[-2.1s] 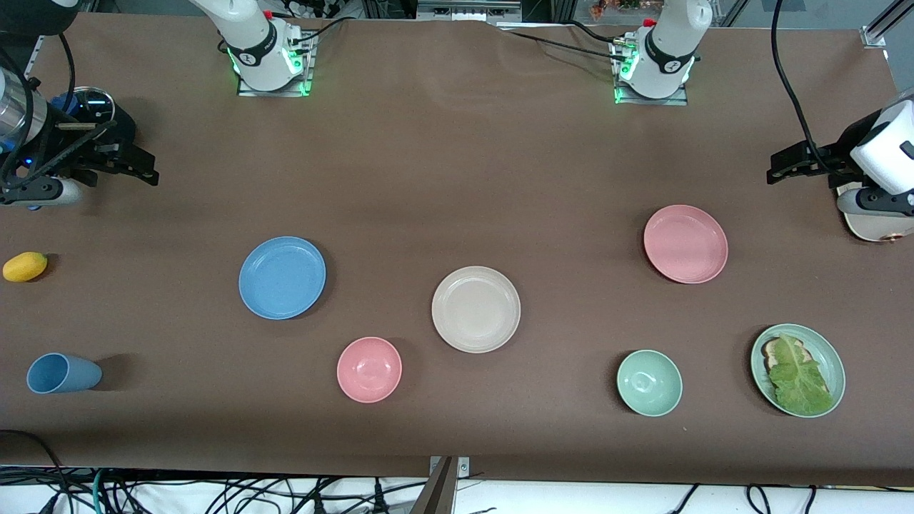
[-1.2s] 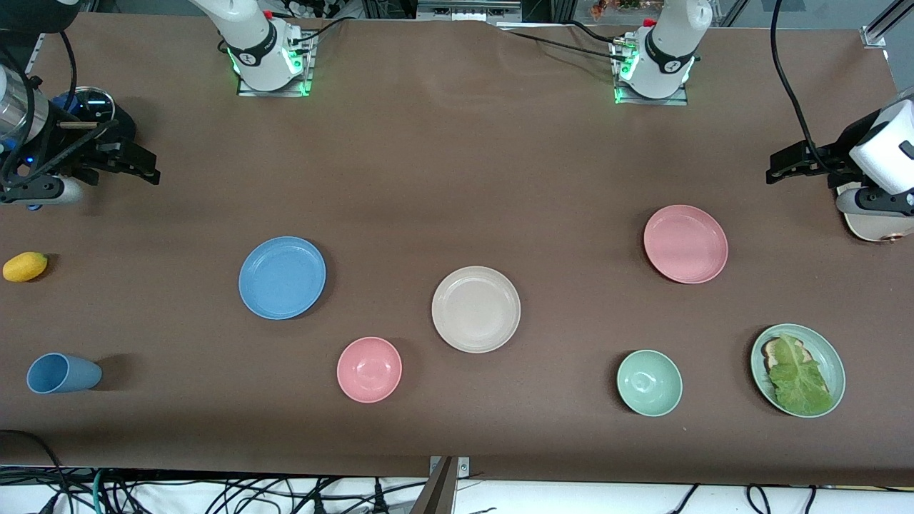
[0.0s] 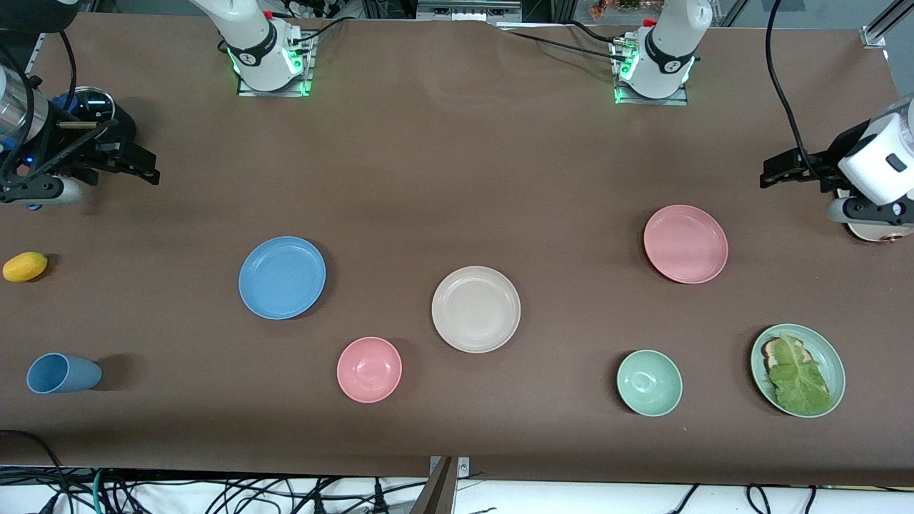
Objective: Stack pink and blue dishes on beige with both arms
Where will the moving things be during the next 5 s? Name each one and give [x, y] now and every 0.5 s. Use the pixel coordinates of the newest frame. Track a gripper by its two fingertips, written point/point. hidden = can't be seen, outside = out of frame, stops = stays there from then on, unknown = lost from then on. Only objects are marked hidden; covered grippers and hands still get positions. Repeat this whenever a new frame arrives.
pink plate: [685, 244] [685, 244] [685, 244] [685, 244] [685, 244] [685, 244] [685, 244] [684, 247] [681, 251] [655, 259] [564, 268]
robot's left gripper: [763, 181]/[819, 186] [753, 214]/[794, 213] [731, 221]/[770, 221] [726, 241]/[762, 247] [738, 248]/[771, 256] [724, 248]/[754, 255] [709, 245]/[738, 251] [711, 249]/[725, 252] [720, 257]/[721, 257] [702, 262]/[704, 262] [603, 262]/[604, 262]
robot's right gripper: [98, 180]/[154, 180] [98, 181]/[154, 180] [101, 189]/[157, 188] [131, 216]/[183, 215] [150, 225]/[200, 224] [160, 241]/[207, 239] [196, 283]/[239, 280] [221, 292]/[259, 290] [225, 290]/[262, 289] [224, 284]/[260, 283] [218, 277]/[254, 276]

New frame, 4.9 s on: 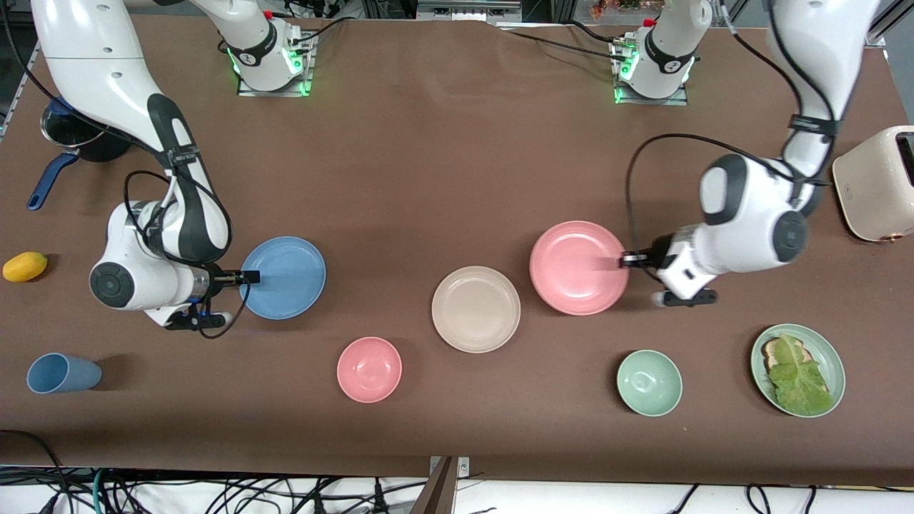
pink plate: [578, 267] [495, 272] [469, 283] [474, 295] [479, 306] [478, 308] [477, 308] [477, 308] [477, 308] [477, 308] hidden
blue plate: [281, 277] [281, 277] [281, 277] [281, 277] [283, 272] [278, 278] [313, 280] [393, 293] [457, 308] [475, 312] [477, 308]
robot's left gripper: [622, 263]/[624, 263] [520, 260]/[522, 260] [508, 273]/[510, 272] [512, 282]/[514, 282] [519, 295]/[526, 294] [507, 303]/[539, 296] [550, 272]/[592, 269] [643, 259]/[688, 265] [723, 231]/[774, 236] [758, 206]/[814, 210] [757, 173]/[818, 179]
robot's right gripper: [218, 279]/[255, 277] [222, 271]/[258, 269] [227, 271]/[255, 270] [237, 271]/[248, 270] [241, 271]/[243, 271] [227, 277]/[229, 277] [252, 277]/[254, 277] [350, 282]/[352, 282] [423, 293]/[425, 293] [432, 294]/[434, 295] [426, 290]/[441, 294]

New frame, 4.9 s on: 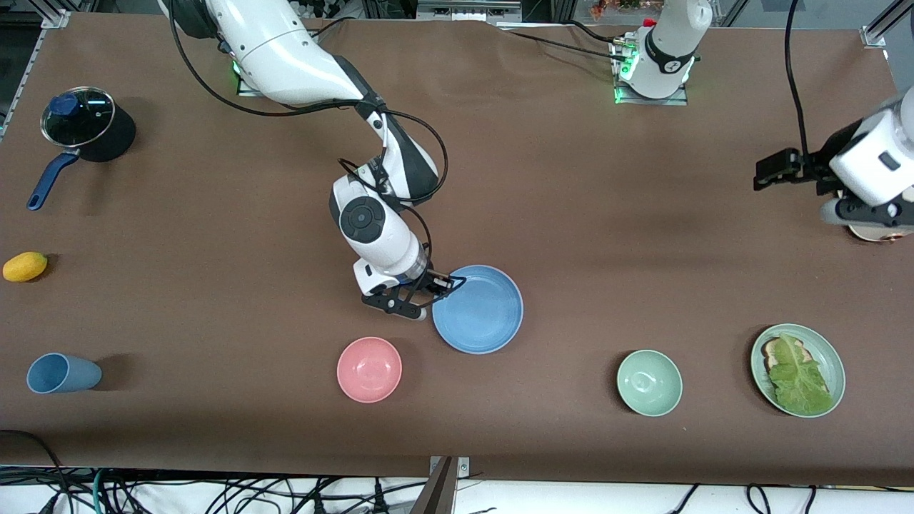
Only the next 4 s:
robot's left gripper: [757, 183]/[815, 187] [768, 151]/[831, 157] [754, 169]/[813, 174] [749, 183]/[805, 188] [756, 188]/[810, 191] stops
robot's right gripper: [426, 291]/[441, 295] [388, 295]/[418, 303] [276, 296]/[320, 300] [187, 239]/[237, 240] [155, 192]/[208, 191] [138, 175]/[193, 170] stops

